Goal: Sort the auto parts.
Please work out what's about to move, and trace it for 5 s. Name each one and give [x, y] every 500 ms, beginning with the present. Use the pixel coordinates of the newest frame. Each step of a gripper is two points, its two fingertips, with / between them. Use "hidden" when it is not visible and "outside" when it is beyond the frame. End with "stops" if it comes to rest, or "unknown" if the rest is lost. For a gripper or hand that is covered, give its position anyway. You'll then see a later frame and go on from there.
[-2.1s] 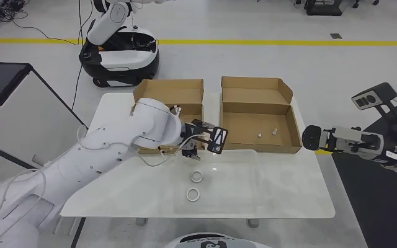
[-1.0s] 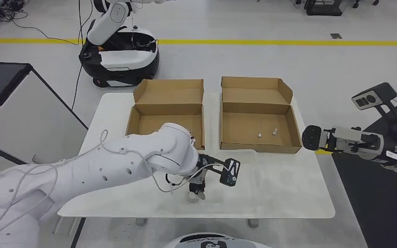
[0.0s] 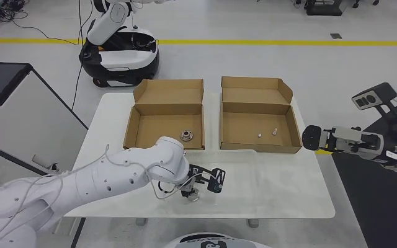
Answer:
white metal ring: [193, 195] [193, 195] [193, 195] [195, 194] [204, 187] [213, 181] [219, 169] [222, 149] [205, 135] [185, 132] [173, 135]
robot's left gripper: [199, 179]/[193, 198] [198, 180]/[193, 196] [198, 183]/[193, 195] [195, 184]/[193, 192] [194, 188]/[194, 189] [206, 182]/[205, 182] [234, 158]/[234, 159] [233, 139]/[233, 140] [208, 122]/[208, 123] [174, 112]/[175, 114] [138, 110]/[138, 111]

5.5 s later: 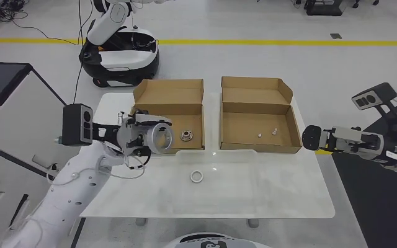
white metal ring: [161, 138] [136, 139] [129, 130] [159, 139] [155, 134] [200, 133] [208, 108] [182, 108] [179, 116] [176, 124] [172, 131]
robot's left gripper: [163, 124]/[164, 125] [138, 121]/[139, 123] [131, 113]/[131, 114] [163, 125]/[163, 127] [136, 119]/[136, 120] [203, 122]/[203, 123] [211, 101]/[211, 102] [185, 102]/[185, 103] [169, 115]/[168, 116] [172, 126]/[172, 126] [174, 127]/[174, 128]

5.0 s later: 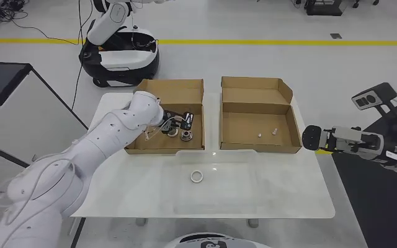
robot's left gripper: [174, 127]/[174, 128] [173, 128]/[173, 128] [175, 111]/[169, 136] [187, 101]/[177, 133] [205, 119]/[190, 156] [213, 138]/[193, 175] [220, 151]/[200, 188] [212, 158]/[200, 181] [204, 161]/[193, 176] [205, 166]/[195, 180] [205, 167]/[195, 181]

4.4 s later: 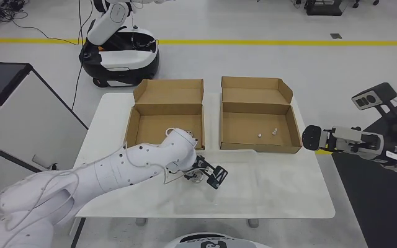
white metal ring: [197, 177] [197, 177] [197, 178] [197, 179] [197, 179] [197, 179] [199, 178] [206, 176] [215, 160] [215, 141] [198, 128]
robot's left gripper: [204, 165]/[194, 179] [206, 167]/[195, 181] [204, 166]/[194, 179] [203, 169]/[196, 179] [205, 168]/[196, 180] [204, 170]/[196, 181] [202, 173]/[201, 173] [209, 171]/[208, 171] [217, 160]/[216, 160] [220, 129]/[220, 130] [200, 122]/[200, 123]

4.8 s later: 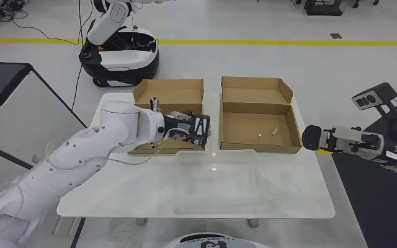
white metal ring: [205, 130] [187, 125] [168, 121] [149, 118] [129, 117] [119, 116] [125, 117] [130, 119] [125, 117] [116, 114] [129, 113]
robot's left gripper: [206, 125]/[206, 126] [194, 118]/[194, 118] [172, 105]/[172, 106] [144, 96]/[144, 97] [104, 89]/[104, 90] [133, 103]/[133, 104] [105, 95]/[105, 97] [110, 97]/[110, 98] [115, 95]/[116, 97] [121, 99]/[121, 100] [142, 90]/[142, 91]

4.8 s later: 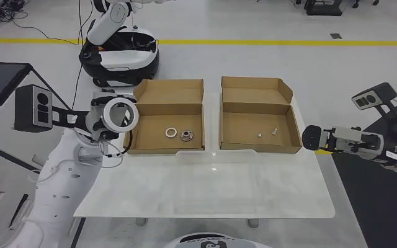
white metal ring: [120, 115] [143, 111] [166, 107] [175, 107] [164, 113] [157, 121] [150, 129] stops
robot's left gripper: [122, 98]/[122, 100] [161, 77]/[161, 78] [185, 78]/[186, 79] [175, 106]/[175, 107] [163, 107]/[163, 108] [153, 118]/[153, 119] [151, 125]/[151, 125] [152, 127]/[151, 128] [156, 99]/[149, 129] [173, 83]/[173, 119] [162, 78]/[172, 121]

